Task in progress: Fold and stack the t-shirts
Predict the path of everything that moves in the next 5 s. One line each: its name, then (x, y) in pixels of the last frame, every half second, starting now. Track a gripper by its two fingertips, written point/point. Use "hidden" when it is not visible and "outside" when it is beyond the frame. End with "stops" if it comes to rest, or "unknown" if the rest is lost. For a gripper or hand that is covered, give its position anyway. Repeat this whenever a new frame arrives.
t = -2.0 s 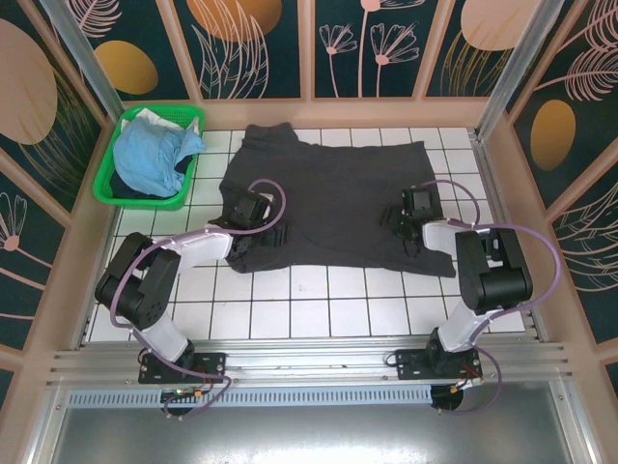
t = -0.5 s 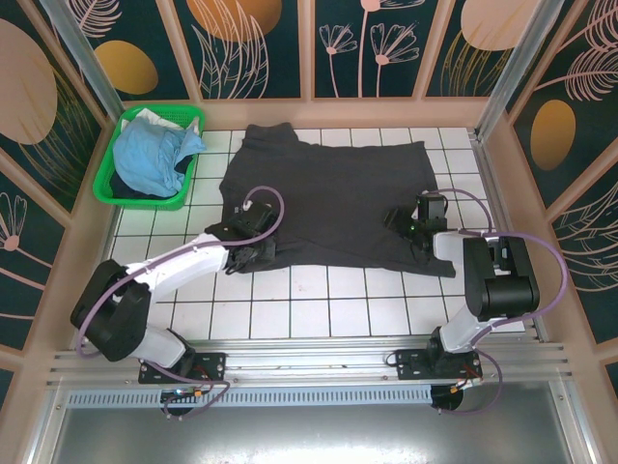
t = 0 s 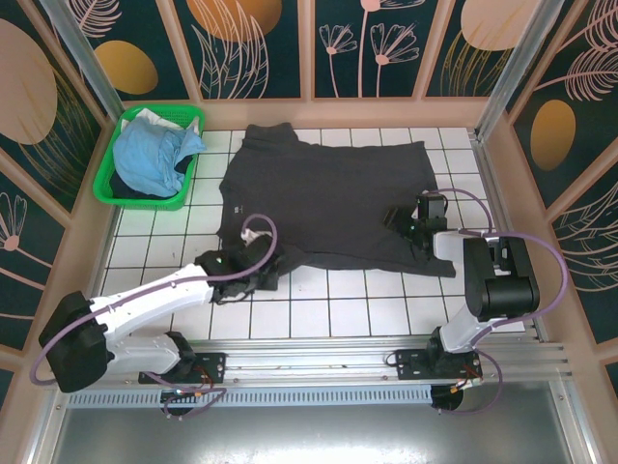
dark grey t-shirt: (327, 206) (325, 211) (325, 211) (325, 211) (322, 216) (321, 217) (321, 217) (321, 217) (320, 217) (319, 219) (318, 221)
robot's left gripper: (268, 272)/(268, 272) (264, 272)/(294, 270) (252, 267)/(272, 266) (258, 273)/(260, 273) (245, 289)/(247, 288) (244, 282)/(257, 278) (231, 219)/(257, 210) (247, 214)/(269, 208) (248, 213)/(269, 207) (245, 210)/(266, 204) (239, 211)/(263, 204)
robot's right gripper: (391, 218)/(408, 227) (389, 219)/(407, 228) (381, 221)/(400, 230) (388, 220)/(407, 229) (396, 222)/(414, 233) (352, 227)/(366, 228) (275, 306)/(285, 291) (263, 304)/(271, 286) (272, 295)/(273, 293) (289, 312)/(291, 309) (306, 264)/(328, 252)

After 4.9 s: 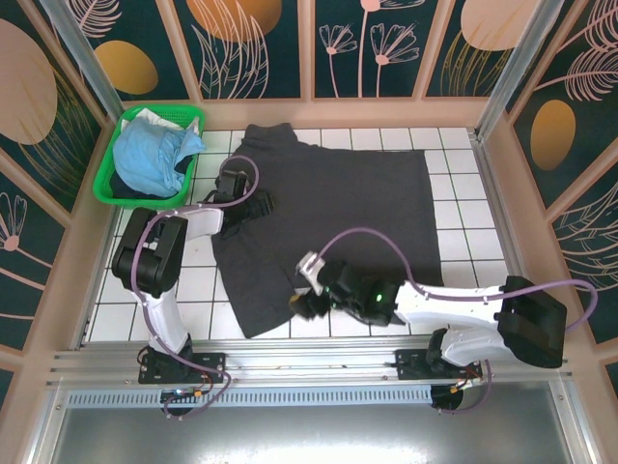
dark grey t-shirt: (318, 221) (318, 221) (320, 220) (320, 220) (320, 220) (320, 220) (320, 219) (323, 206) (325, 198) stops
robot's left gripper: (242, 209)/(265, 202) (231, 226)/(258, 219) (218, 239)/(247, 228) (237, 268)/(263, 261) (239, 310)/(264, 307) (241, 320)/(252, 319) (255, 309)/(255, 309) (249, 260)/(249, 260) (246, 195)/(246, 195) (242, 189)/(242, 189) (230, 219)/(230, 219)
robot's right gripper: (295, 299)/(311, 281) (389, 224)/(408, 233) (402, 210)/(420, 222) (414, 254)/(439, 275) (437, 267)/(453, 290) (444, 276)/(453, 290) (444, 273)/(445, 274) (444, 250)/(444, 250) (439, 218)/(439, 218) (436, 205)/(436, 206) (433, 225)/(433, 225)

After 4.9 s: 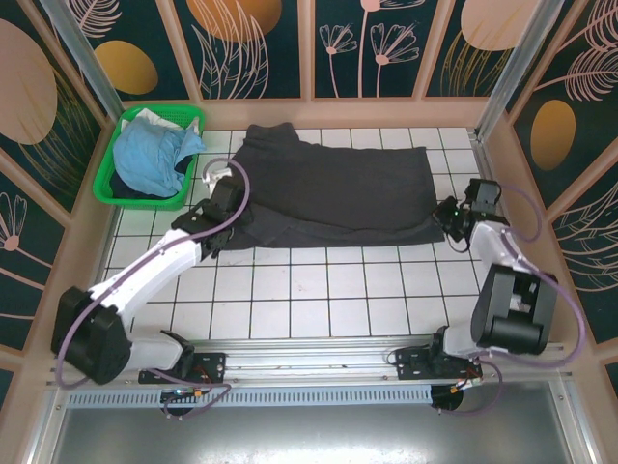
robot's left gripper: (233, 203)/(233, 203) (219, 253)/(219, 253) (235, 223)/(235, 223) (238, 204)/(238, 204) (237, 191)/(237, 192) (226, 185)/(247, 188) (241, 214)/(268, 212) (232, 233)/(257, 228) (224, 231)/(254, 222) (249, 231)/(274, 227) (268, 216)/(279, 214)
robot's right gripper: (435, 215)/(435, 215) (439, 239)/(439, 239) (449, 217)/(449, 217) (445, 207)/(445, 207) (441, 201)/(441, 201) (437, 195)/(446, 206) (384, 208)/(398, 217) (408, 225)/(418, 235) (395, 209)/(407, 218) (416, 225)/(425, 235) (416, 226)/(425, 236)

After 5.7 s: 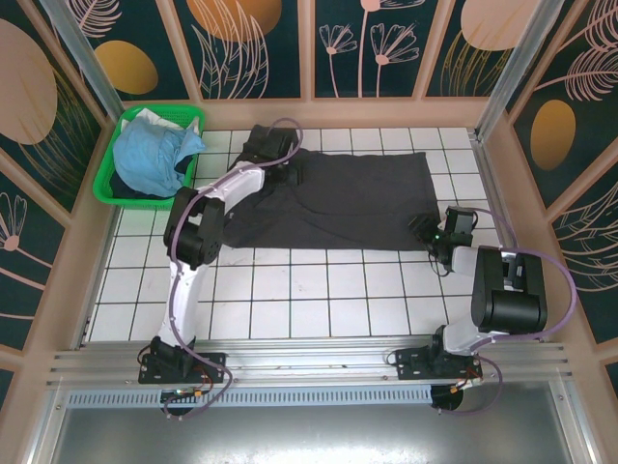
robot's left gripper: (278, 175)/(295, 175) (244, 184)/(276, 186) (220, 235)/(231, 234) (208, 242)/(217, 240) (217, 238)/(220, 237) (209, 238)/(210, 238) (200, 249)/(200, 249) (191, 256)/(199, 252) (215, 250)/(229, 246) (218, 248)/(218, 248) (207, 249)/(209, 248)
robot's right gripper: (414, 225)/(423, 235) (392, 221)/(404, 229) (409, 229)/(422, 238) (414, 229)/(424, 240) (412, 228)/(422, 239) (415, 230)/(425, 241) (419, 228)/(426, 240) (421, 231)/(429, 243) (411, 230)/(423, 243) stops

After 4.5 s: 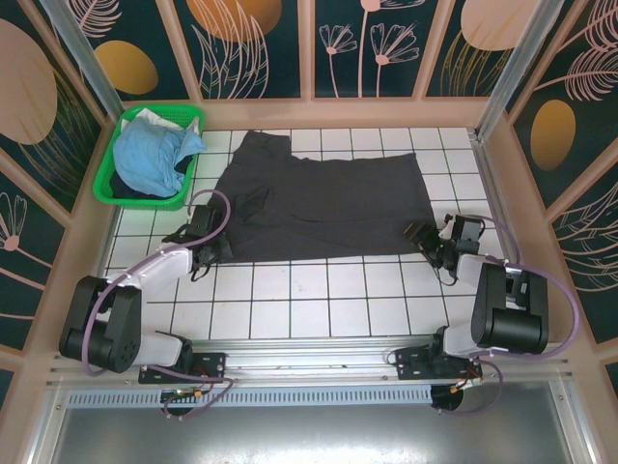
robot's left gripper: (218, 248)/(218, 248) (207, 249)/(209, 248) (210, 228)/(227, 223) (256, 206)/(271, 203) (266, 200)/(267, 200) (278, 181)/(281, 181) (251, 212)/(265, 210) (250, 215)/(262, 215) (260, 202)/(261, 202) (250, 215)/(263, 217) (261, 213)/(261, 213)

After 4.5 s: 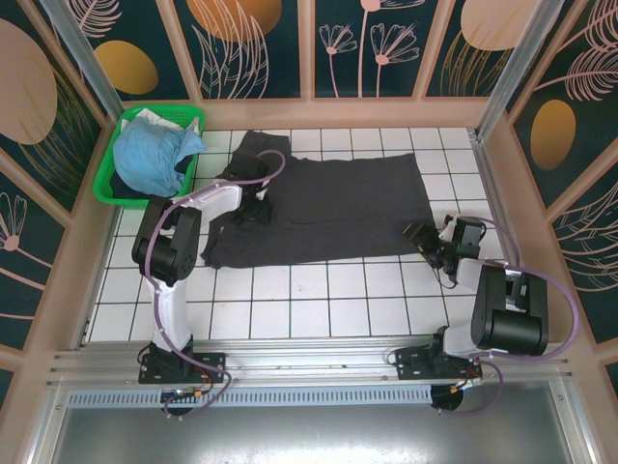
robot's left gripper: (250, 215)/(264, 217) (261, 213)/(261, 213) (269, 183)/(269, 183) (270, 183)/(283, 185) (249, 213)/(269, 212) (227, 250)/(246, 242) (199, 254)/(221, 243) (205, 254)/(224, 247) (216, 252)/(221, 250) (210, 249)/(212, 248) (190, 249)/(207, 243)
robot's right gripper: (407, 231)/(419, 245) (407, 231)/(419, 245) (407, 231)/(419, 245) (405, 231)/(417, 245) (381, 219)/(400, 229) (392, 227)/(406, 237) (411, 232)/(423, 243) (393, 223)/(407, 233) (402, 234)/(417, 246) (412, 233)/(424, 246) (419, 233)/(432, 247)

